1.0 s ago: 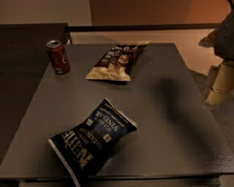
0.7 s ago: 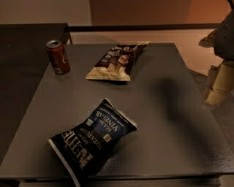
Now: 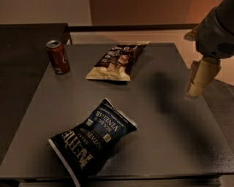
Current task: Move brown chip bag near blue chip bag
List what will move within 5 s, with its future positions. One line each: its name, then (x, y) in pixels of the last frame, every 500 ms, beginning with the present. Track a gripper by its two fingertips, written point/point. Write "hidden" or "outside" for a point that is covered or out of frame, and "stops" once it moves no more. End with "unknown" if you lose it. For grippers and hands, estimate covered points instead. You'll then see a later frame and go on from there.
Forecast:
brown chip bag: (117, 62) (117, 62) (117, 62) (117, 62) (117, 62) (117, 62) (116, 62) (117, 63) (119, 65) (122, 67) (125, 69)
robot gripper: (189, 98)/(185, 37) (175, 91)/(167, 35) (160, 85)/(150, 33) (149, 80)/(135, 32) (143, 77)/(127, 34) (141, 76)/(123, 37) (138, 72)/(123, 43) (136, 66)/(126, 49) (135, 60)/(129, 51) (137, 54)/(132, 47) (139, 53)/(135, 46)

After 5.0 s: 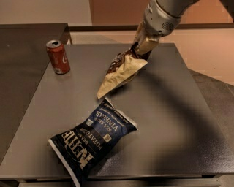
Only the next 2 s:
brown chip bag: (125, 69) (122, 78) (120, 83) (118, 87) (116, 91)
robot gripper: (139, 53)/(135, 46) (138, 59)/(133, 52) (139, 68)/(131, 50) (141, 77)/(128, 44) (143, 87)/(125, 38)

